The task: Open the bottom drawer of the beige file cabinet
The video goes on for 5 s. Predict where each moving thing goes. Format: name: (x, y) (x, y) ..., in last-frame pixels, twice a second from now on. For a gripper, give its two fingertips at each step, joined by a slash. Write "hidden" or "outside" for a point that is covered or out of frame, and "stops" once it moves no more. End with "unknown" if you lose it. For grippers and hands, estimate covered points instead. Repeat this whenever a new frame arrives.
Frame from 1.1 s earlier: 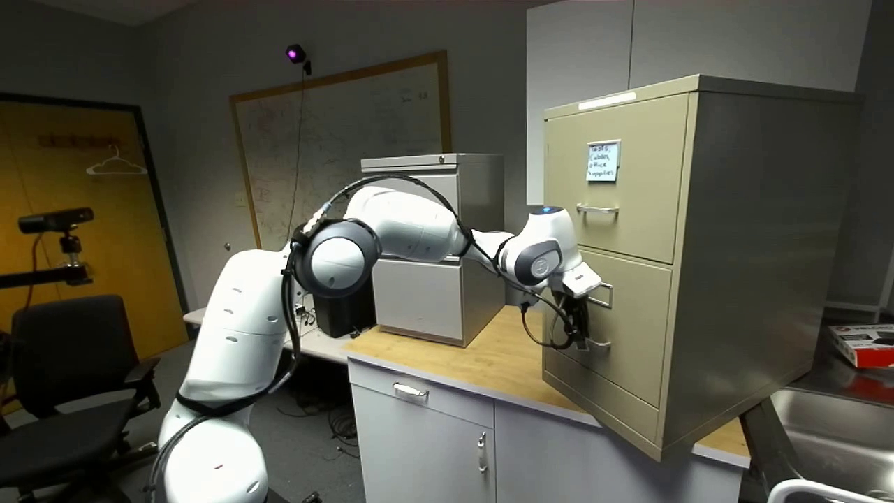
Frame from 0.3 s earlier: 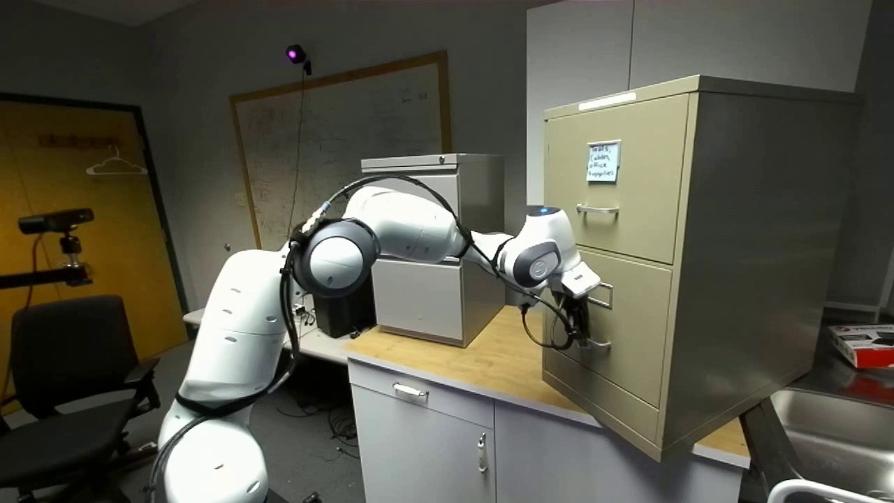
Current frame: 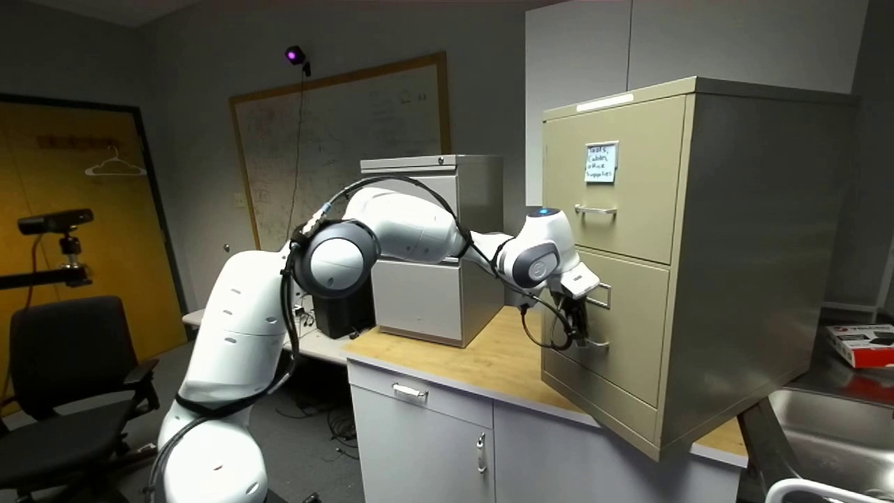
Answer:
beige file cabinet drawer: (606, 323) (606, 323) (606, 323) (605, 323) (604, 324) (598, 328) (590, 332) (582, 337) (572, 343) (566, 348) (560, 352)
gripper: (584, 343)/(585, 336) (583, 343)/(584, 336) (581, 344)/(582, 336) (580, 344)/(582, 335) (577, 344)/(579, 335) (575, 345)/(577, 336) (558, 351)/(561, 342) (530, 360)/(534, 351) (508, 367)/(513, 358) (497, 370)/(503, 361) (483, 373)/(490, 365)

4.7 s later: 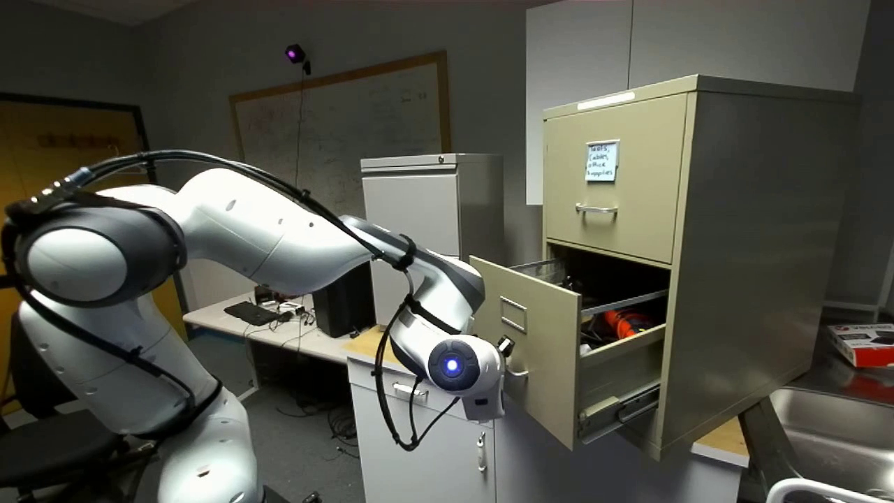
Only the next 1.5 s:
gripper: (493, 371)/(499, 362) (479, 374)/(486, 365) (471, 370)/(479, 361) (418, 368)/(425, 361)

